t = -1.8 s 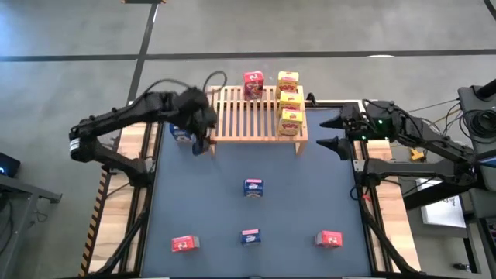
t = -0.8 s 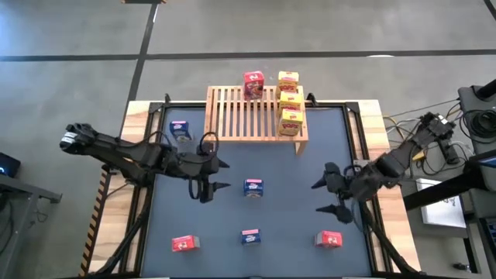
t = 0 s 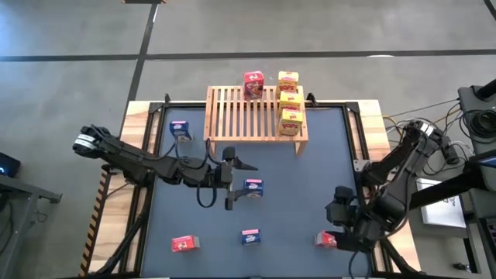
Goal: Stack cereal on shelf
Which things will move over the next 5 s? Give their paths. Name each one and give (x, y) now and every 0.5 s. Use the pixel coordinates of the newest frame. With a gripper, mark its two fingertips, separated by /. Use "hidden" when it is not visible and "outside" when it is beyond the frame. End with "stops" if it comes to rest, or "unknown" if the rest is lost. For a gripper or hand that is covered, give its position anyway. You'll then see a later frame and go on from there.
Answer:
red cereal box: (329, 239) (329, 239) (329, 239) (329, 239) (329, 239) (329, 239) (329, 239) (328, 237) (328, 236) (325, 235) (309, 231)
robot's left gripper: (258, 171)/(258, 189) (256, 175)/(256, 193) (255, 178)/(254, 195) (253, 179)/(253, 197) (253, 184)/(252, 202) (250, 187)/(249, 204) stops
robot's right gripper: (326, 232)/(326, 210) (329, 242)/(328, 220) (327, 248)/(327, 227) (327, 245)/(328, 227) (327, 242)/(327, 229) (326, 246)/(326, 232) (327, 243)/(327, 227) (330, 244)/(331, 226) (331, 242)/(331, 229) (331, 241)/(331, 231) (316, 240)/(314, 229)

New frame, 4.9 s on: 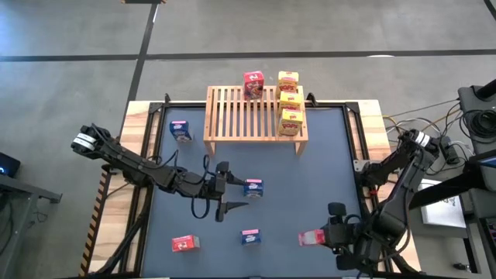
red cereal box: (314, 237) (288, 208) (270, 162) (263, 119) (261, 100) (256, 102) (253, 103) (255, 103) stops
robot's left gripper: (249, 186)/(248, 203) (248, 184)/(247, 201) (247, 184)/(247, 201) (250, 178)/(251, 195) (252, 167)/(253, 184) (252, 164)/(253, 180) (250, 161)/(251, 177) stops
robot's right gripper: (321, 243)/(319, 232) (297, 218)/(296, 207) (274, 165)/(275, 153) (269, 123)/(270, 112) (268, 104)/(269, 95) (260, 109)/(260, 100) (256, 106)/(256, 98) (263, 102)/(263, 94) (262, 105)/(262, 97) (261, 106)/(261, 95) (265, 100)/(266, 88)

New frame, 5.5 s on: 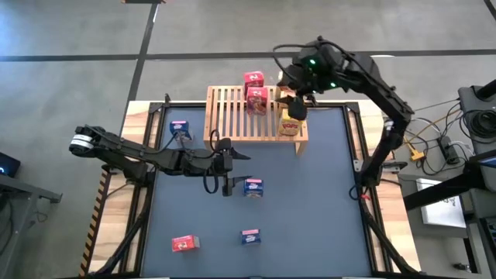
red cereal box: (185, 243) (185, 243) (185, 243) (185, 243) (185, 243) (185, 243) (185, 243) (185, 243) (195, 232) (206, 221) (216, 205)
robot's left gripper: (251, 159)/(252, 175) (230, 160)/(232, 175) (207, 181)/(208, 197) (195, 202)/(196, 218) (187, 221)/(189, 237) (184, 230)/(186, 246) (182, 234)/(184, 250) (181, 237)/(183, 253) (181, 240)/(182, 249) (188, 234)/(188, 242) (212, 197)/(211, 206)
robot's right gripper: (277, 101)/(278, 88) (284, 155)/(282, 139) (291, 185)/(289, 170) (290, 197)/(287, 183) stops

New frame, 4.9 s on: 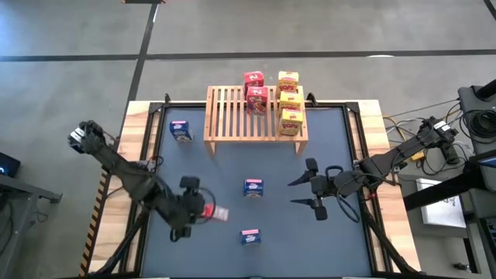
red cereal box: (214, 212) (227, 178) (239, 145) (253, 115) (252, 117) (254, 117) stops
robot's left gripper: (207, 206)/(205, 215) (226, 159)/(225, 168) (237, 125)/(237, 134) (246, 110)/(246, 118) (247, 112)/(247, 119) (249, 110)/(249, 119) (250, 109)/(250, 120) (252, 110)/(251, 119) (254, 111)/(253, 118) (256, 112)/(255, 122) (253, 108)/(252, 121)

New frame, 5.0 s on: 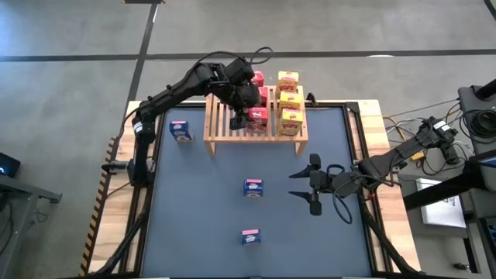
robot's left gripper: (253, 108)/(252, 121) (236, 105)/(235, 119) (217, 109)/(216, 123) (191, 118)/(193, 131) (183, 115)/(187, 127) (179, 114)/(184, 128) (173, 112)/(178, 126) (172, 115)/(177, 128) (173, 116)/(177, 128) (174, 116)/(178, 129) (175, 125)/(178, 137)

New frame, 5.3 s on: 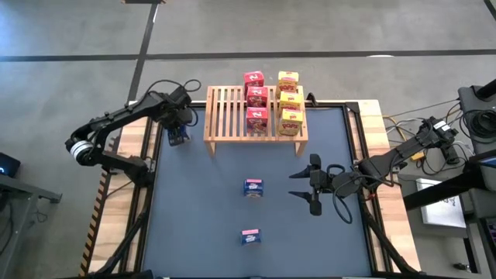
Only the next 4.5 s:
blue cereal box: (180, 132) (181, 122) (186, 107) (191, 99) (195, 96) (206, 91) (220, 86) stops
robot's left gripper: (176, 125)/(178, 134) (178, 119)/(180, 126) (180, 100)/(183, 107) (183, 94)/(186, 102) (188, 90)/(190, 99) (200, 85)/(201, 93) (216, 80)/(216, 88) stops

